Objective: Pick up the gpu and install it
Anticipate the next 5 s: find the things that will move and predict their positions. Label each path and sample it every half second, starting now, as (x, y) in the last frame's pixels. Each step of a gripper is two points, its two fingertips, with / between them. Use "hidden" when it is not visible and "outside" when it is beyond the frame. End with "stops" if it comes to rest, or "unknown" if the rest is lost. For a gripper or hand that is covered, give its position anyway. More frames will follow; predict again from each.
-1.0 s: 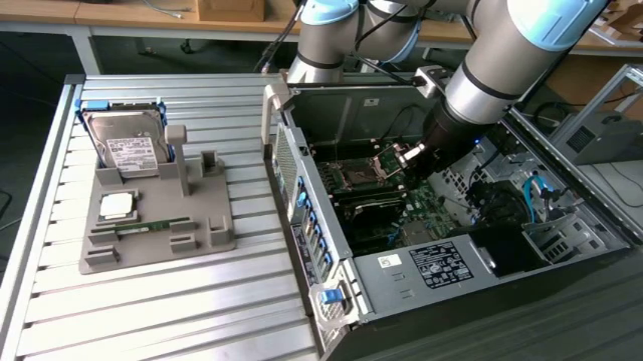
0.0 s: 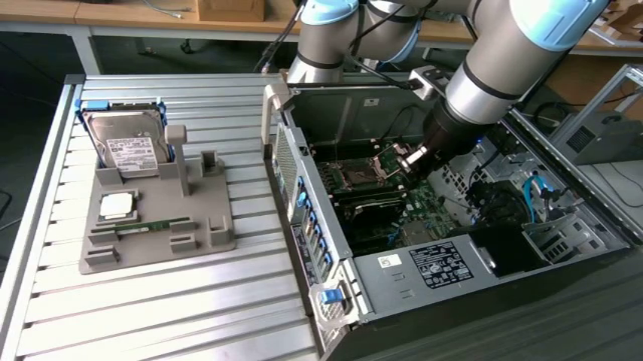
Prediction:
gripper: (407, 185)/(407, 185) (406, 185)/(406, 185) (405, 186)/(405, 186) (405, 189)/(405, 189) (406, 193)/(406, 193) (408, 197)/(408, 197) (409, 200)/(409, 200) stops

